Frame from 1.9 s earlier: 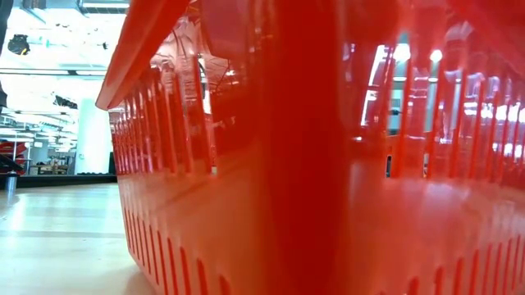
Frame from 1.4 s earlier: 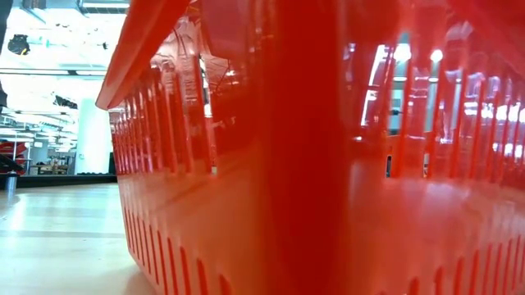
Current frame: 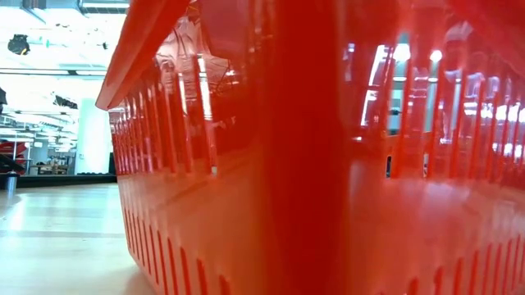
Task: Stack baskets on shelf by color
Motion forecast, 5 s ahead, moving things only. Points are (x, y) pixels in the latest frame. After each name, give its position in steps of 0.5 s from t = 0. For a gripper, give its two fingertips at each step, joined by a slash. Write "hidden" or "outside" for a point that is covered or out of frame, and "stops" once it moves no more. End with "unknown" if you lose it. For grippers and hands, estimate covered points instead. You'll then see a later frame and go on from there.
red plastic basket: (322, 146) (322, 146) (322, 146) (322, 146) (322, 146) (323, 141) (331, 102) (307, 36) (282, 30) (287, 37) (305, 32)
left gripper: outside outside outside outside outside outside outside outside (240, 15)/(259, 7) (245, 25)/(262, 16) (254, 32)/(272, 22)
right gripper: outside outside outside (395, 66)/(402, 59) (395, 108)/(405, 103) (390, 139)/(401, 136) (351, 98)/(359, 96) outside (282, 38)/(286, 34) (295, 28)/(299, 24) (310, 22)/(314, 19)

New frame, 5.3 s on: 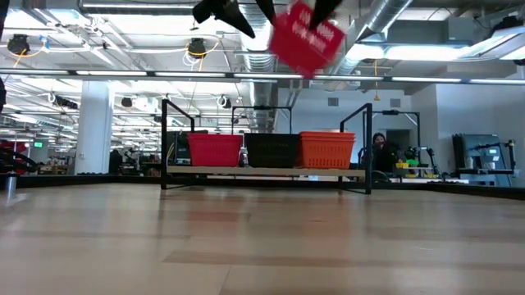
red plastic basket: (305, 39) (281, 55) (290, 60) (294, 45) (298, 29) (262, 73) (231, 91) (227, 98) (222, 111) (216, 124) (212, 135)
left gripper: (253, 37)/(275, 25) (256, 37)/(278, 25) (260, 51)/(283, 48) (266, 39)/(277, 36) (273, 39)/(277, 36) (237, 74)/(240, 71) (210, 84)/(213, 82) (207, 89)/(211, 88) (200, 102)/(205, 101) (193, 114)/(199, 113) (187, 124)/(194, 123)
right gripper: (311, 30)/(314, 27) (289, 45)/(292, 42) (299, 50)/(302, 47) (304, 33)/(308, 31) (301, 8)/(305, 6) outside outside outside outside outside outside

